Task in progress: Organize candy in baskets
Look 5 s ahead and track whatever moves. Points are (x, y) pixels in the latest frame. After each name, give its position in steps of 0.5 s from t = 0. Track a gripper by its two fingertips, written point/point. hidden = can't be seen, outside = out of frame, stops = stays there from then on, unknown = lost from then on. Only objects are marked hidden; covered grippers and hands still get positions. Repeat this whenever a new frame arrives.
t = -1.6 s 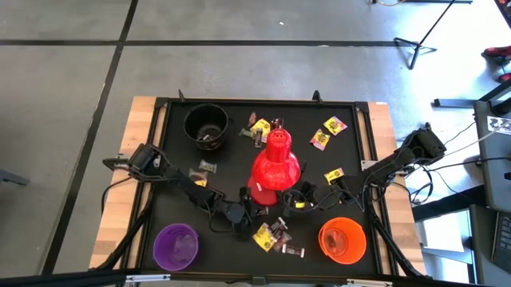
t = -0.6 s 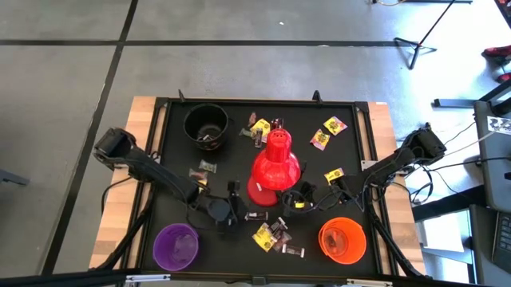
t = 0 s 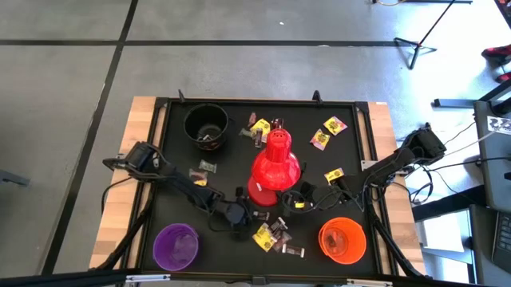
brown chocolate bar: (258, 215) (260, 213) (257, 201) (230, 148) (208, 122) (210, 131) stops
yellow candy packet: (335, 178) (335, 178) (335, 178) (335, 178) (335, 178) (335, 178) (335, 178) hidden (333, 179) (326, 175) (318, 171)
left gripper: (259, 210)/(256, 220) (260, 210)/(259, 216) (256, 199)/(256, 203) (229, 147)/(231, 150) (209, 120)/(210, 124) (215, 127)/(214, 137) (218, 134)/(216, 146) (221, 152)/(221, 165) (221, 155)/(221, 166) stops
right gripper: (276, 194)/(280, 181) (276, 194)/(280, 181) (276, 194)/(280, 181) (276, 194)/(280, 181) (276, 194)/(281, 181) (280, 193)/(286, 180) (297, 190)/(305, 177) (319, 186)/(325, 175) (328, 183)/(332, 178) (325, 179)/(327, 176) (319, 175)/(321, 172)

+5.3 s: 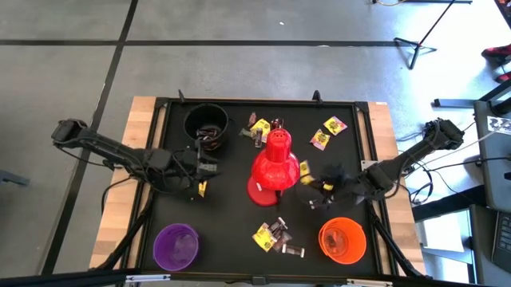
yellow candy packet: (304, 172) (285, 185) (273, 185) (271, 184) (270, 184) (258, 186) (210, 210) (192, 224) (184, 235) (179, 244) (184, 248)
left gripper: (223, 161)/(222, 173) (235, 178)/(233, 190) (261, 182)/(259, 196) (272, 179)/(271, 194) (271, 185)/(271, 190) (256, 187)/(256, 190) (210, 209)/(208, 212) (193, 223)/(190, 225) (186, 233)/(183, 235) (181, 241)/(177, 244) (185, 237)/(175, 245)
right gripper: (306, 177)/(307, 174) (287, 190)/(288, 187) (277, 191)/(278, 188) (275, 190)/(276, 187) (274, 191)/(276, 185) stops

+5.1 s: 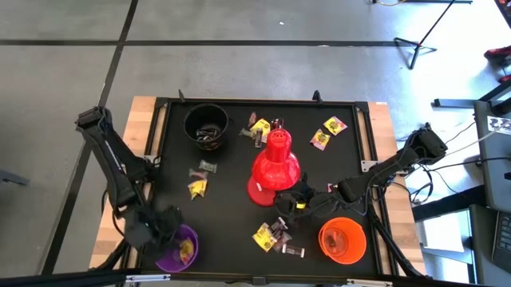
brown chocolate bar: hidden (320, 202) (320, 202) (320, 202) (320, 202) (320, 202) (320, 202) hidden hidden hidden (306, 197)
orange bucket: (343, 240) (343, 240) (343, 240) (343, 244) (347, 263) stops
left gripper: (185, 236)/(174, 246) (194, 213)/(186, 226) (208, 201)/(201, 212) (206, 189)/(200, 200) (212, 188)/(208, 198) (215, 187)/(210, 197) (215, 187)/(210, 197) (215, 187)/(211, 197) (219, 187)/(214, 197) (222, 187)/(218, 196) (224, 187)/(220, 196)
right gripper: (275, 194)/(279, 182) (282, 191)/(287, 179) (301, 201)/(304, 187) (312, 207)/(314, 194) (314, 207)/(316, 195) (315, 206)/(317, 197) (314, 204)/(315, 200) (312, 203)/(312, 200) (308, 202)/(309, 199) (305, 201)/(305, 198) (304, 200)/(304, 196)

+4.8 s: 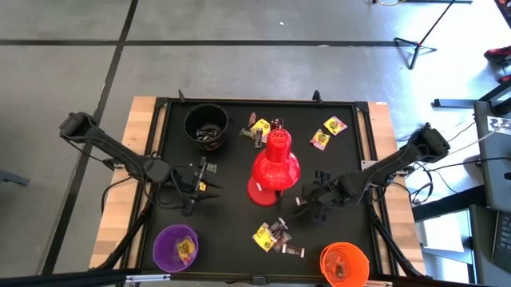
brown chocolate bar: (306, 199) (306, 196) (304, 194) (300, 195) (298, 196) (298, 196) (298, 196) (298, 196) (296, 195) (287, 195) (274, 199)
right gripper: (303, 201)/(303, 198) (304, 197)/(305, 194) (303, 196)/(304, 192) (298, 197)/(299, 193) (296, 197)/(297, 194) (295, 198)/(296, 195) (295, 198)/(296, 195) (295, 198)/(296, 195) (293, 196)/(294, 193) (286, 196)/(286, 193) (274, 200)/(275, 197)

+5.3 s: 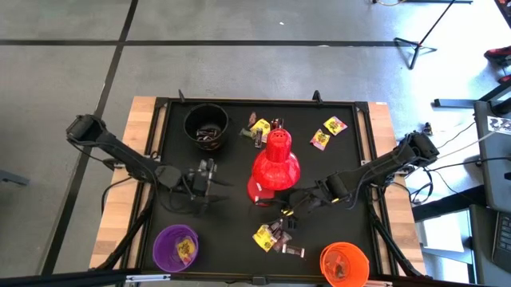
brown chocolate bar: (264, 201) (261, 201) (259, 202) (258, 200) (252, 187) (229, 154) (207, 128) (210, 129) stops
orange bucket: (344, 265) (344, 265) (344, 265) (344, 265) (344, 265) (344, 265) (344, 265) (344, 265) (344, 264) (343, 262) (340, 244)
left gripper: (235, 186)/(231, 198) (250, 192)/(245, 203) (262, 197)/(256, 207) (258, 199)/(257, 203) (250, 186)/(250, 189) (226, 154)/(226, 157) (207, 127)/(207, 130) (210, 127)/(210, 131) (215, 127)/(212, 136) stops
right gripper: (267, 203)/(267, 199) (265, 203)/(266, 200) (264, 204)/(264, 200) (265, 205)/(266, 197) (273, 204)/(275, 192) (297, 219)/(298, 207) (319, 247)/(318, 234) (332, 254)/(328, 242) (334, 251)/(331, 244) (334, 245)/(332, 242) (333, 226)/(331, 223)

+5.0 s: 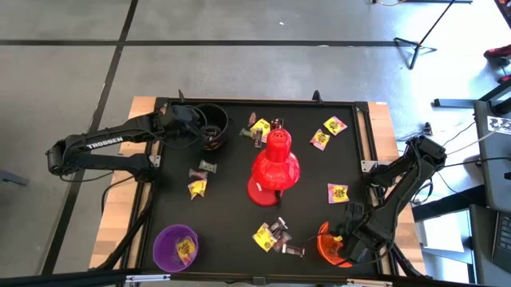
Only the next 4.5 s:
left gripper: (216, 128)/(212, 137) (218, 130)/(215, 140) (218, 136)/(216, 146) (223, 148)/(221, 158) (222, 154)/(219, 164) (221, 159)/(215, 170) (216, 163)/(207, 175) (211, 165)/(202, 176) (207, 166)/(198, 176) (206, 166)/(197, 176)
right gripper: (333, 226)/(331, 223) (331, 233)/(328, 221) (306, 240)/(306, 226) (287, 234)/(288, 219) (301, 215)/(306, 202) (315, 199)/(322, 188) (327, 197)/(331, 187) (332, 194)/(335, 189) (330, 191)/(332, 188) (309, 188)/(311, 185)

